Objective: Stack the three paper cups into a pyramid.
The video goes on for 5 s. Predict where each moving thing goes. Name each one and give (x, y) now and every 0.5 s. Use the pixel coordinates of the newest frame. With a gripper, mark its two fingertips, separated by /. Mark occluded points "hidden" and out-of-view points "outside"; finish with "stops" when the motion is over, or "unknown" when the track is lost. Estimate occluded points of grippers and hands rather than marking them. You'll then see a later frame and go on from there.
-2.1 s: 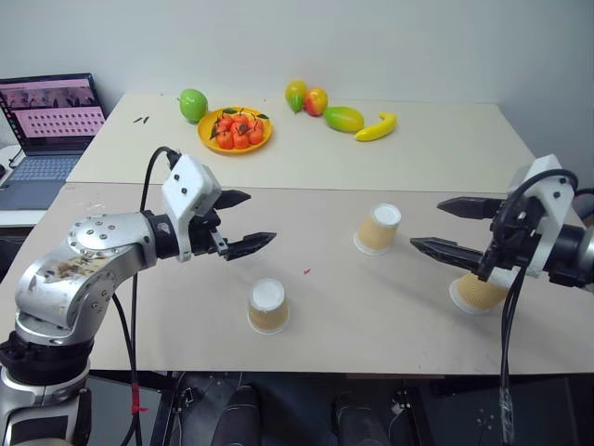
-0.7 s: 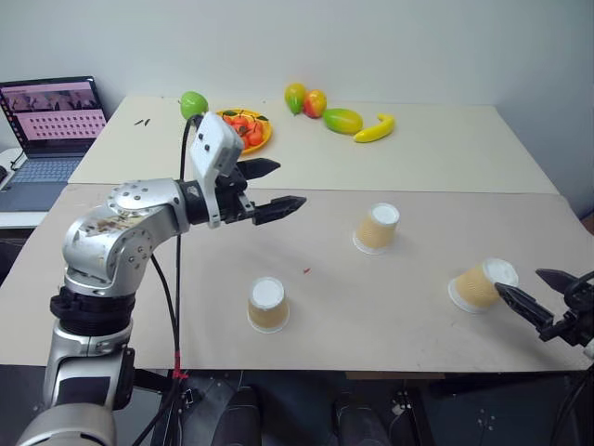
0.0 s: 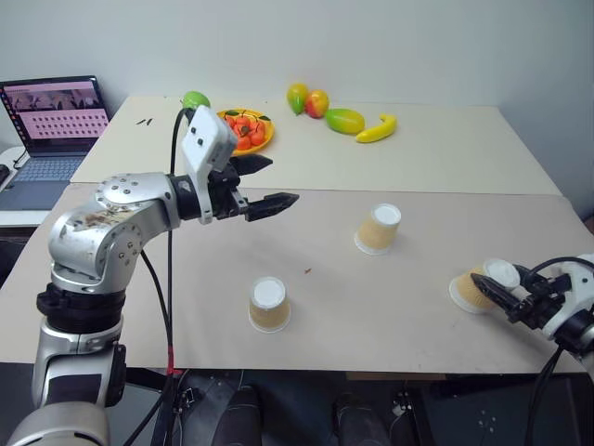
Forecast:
tan ribbed paper cup: (483, 286) (455, 267) (373, 260) (344, 264) (340, 264) (339, 264) stops
tan ribbed paper cup: (377, 229) (377, 229) (377, 229) (377, 229) (377, 229) (376, 228) (371, 227) (371, 227) (373, 227) (394, 225) (386, 245)
left gripper: (273, 161)/(300, 196) (275, 164)/(302, 199) (279, 169)/(305, 204) (275, 167)/(303, 204) (275, 164)/(304, 201) (279, 173)/(307, 209) (282, 201)/(303, 241) (275, 204)/(296, 244) (272, 202)/(295, 241) (272, 200)/(295, 239) (274, 205)/(296, 244)
right gripper: (509, 265)/(470, 274) (473, 240)/(440, 260) (382, 228)/(358, 261) (347, 236)/(329, 266) (347, 222)/(332, 253) (411, 179)/(388, 209) (422, 210)/(399, 231) (392, 198)/(372, 222) (374, 200)/(358, 223) (393, 197)/(379, 219) (384, 217)/(371, 240)

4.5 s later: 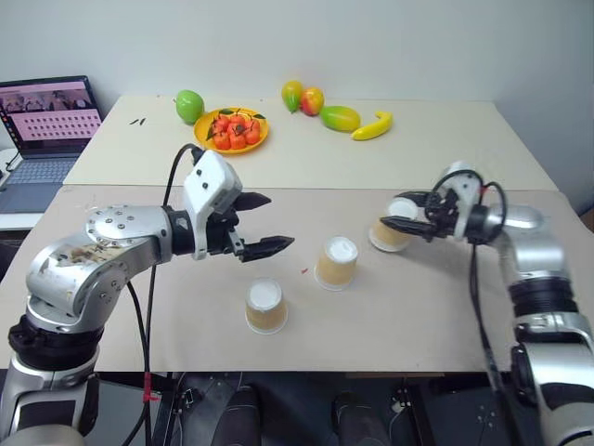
tan ribbed paper cup: (394, 225) (386, 245) (377, 261) (368, 260) (369, 260) (370, 261) (373, 262) stops
tan ribbed paper cup: (265, 307) (265, 307) (265, 307) (265, 307) (265, 307) (265, 307) (265, 306) (268, 305) (270, 304) (269, 276) (264, 230)
left gripper: (272, 200)/(295, 239) (274, 205)/(296, 244) (276, 208)/(297, 248) (277, 203)/(298, 244) (276, 203)/(297, 245) (262, 223)/(284, 262) (230, 256)/(257, 295) (241, 265)/(266, 304) (251, 274)/(275, 313) (259, 243)/(283, 278) (260, 196)/(286, 227)
right gripper: (393, 197)/(379, 219) (384, 217)/(371, 240) (374, 232)/(362, 256) (367, 229)/(355, 255) (382, 214)/(368, 248) (416, 181)/(406, 223) (396, 185)/(398, 227) (399, 192)/(400, 235) (401, 198)/(402, 242) (409, 201)/(407, 245) (412, 202)/(409, 246)

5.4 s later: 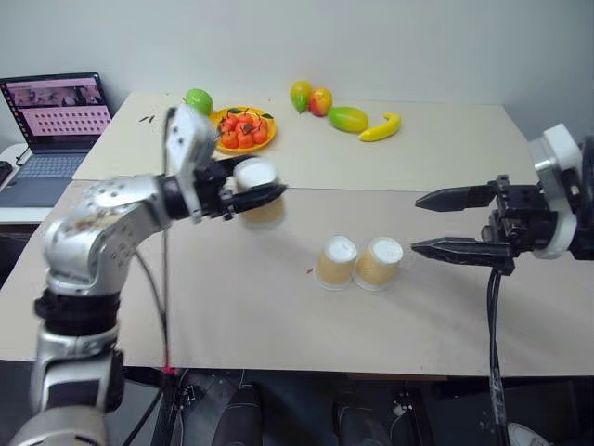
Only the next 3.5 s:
tan ribbed paper cup: (260, 194) (326, 203) (363, 212) (372, 221) (370, 229) stops
left gripper: (262, 158)/(288, 187) (334, 166)/(358, 193) (377, 174)/(399, 208) (387, 184)/(407, 221) (386, 195)/(405, 230) (387, 199)/(406, 235) (392, 196)/(409, 237) (402, 131)/(427, 178)
right gripper: (415, 203)/(410, 246) (410, 222)/(401, 261) (418, 230)/(403, 269) (421, 231)/(405, 269) (424, 232)/(407, 269) (425, 231)/(407, 269) (427, 227)/(408, 265) (428, 222)/(409, 260)

